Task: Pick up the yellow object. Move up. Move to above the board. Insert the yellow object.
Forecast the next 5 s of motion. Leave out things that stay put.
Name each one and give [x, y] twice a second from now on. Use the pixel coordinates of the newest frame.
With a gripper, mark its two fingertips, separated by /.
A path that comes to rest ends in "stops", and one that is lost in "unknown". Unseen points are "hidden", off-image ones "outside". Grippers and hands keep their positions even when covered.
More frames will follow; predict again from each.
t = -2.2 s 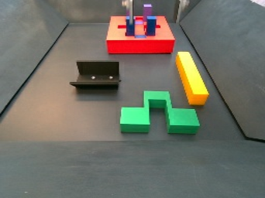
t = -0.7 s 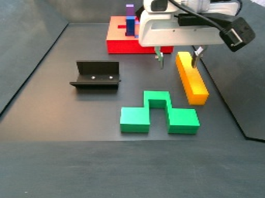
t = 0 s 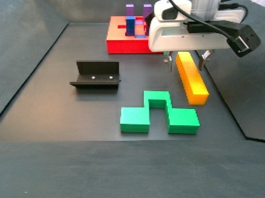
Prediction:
yellow bar: [192, 78] [192, 78] [191, 78] [190, 77] [189, 77] [188, 76] [187, 74] [196, 50] hidden hidden hidden
gripper: [169, 70]/[198, 69] [172, 71]/[201, 70] [171, 75]/[199, 75] [179, 75]/[191, 75] [178, 74]/[191, 74] [177, 74]/[190, 74] [177, 74]/[189, 73] [182, 53]/[195, 53] outside outside outside

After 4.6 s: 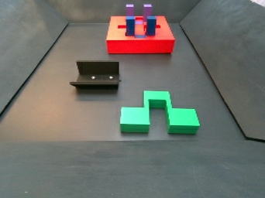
yellow bar: hidden hidden hidden hidden hidden [134, 4] [134, 7] [139, 7] [142, 7] [142, 8] [142, 10]
gripper: outside outside outside outside outside [127, 2]/[138, 2] [127, 6]/[137, 6] [133, 6]/[143, 6] [136, 7]/[146, 7] [134, 7]/[145, 7] [135, 9]/[145, 9]

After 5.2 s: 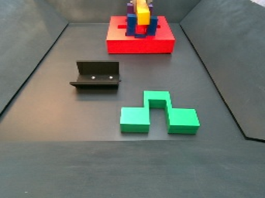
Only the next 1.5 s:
yellow bar: [142, 11] [140, 12] [139, 17] [139, 22]
gripper: [135, 11]/[145, 10] [133, 12]/[143, 11] [133, 20]/[143, 19] [133, 23]/[142, 22]

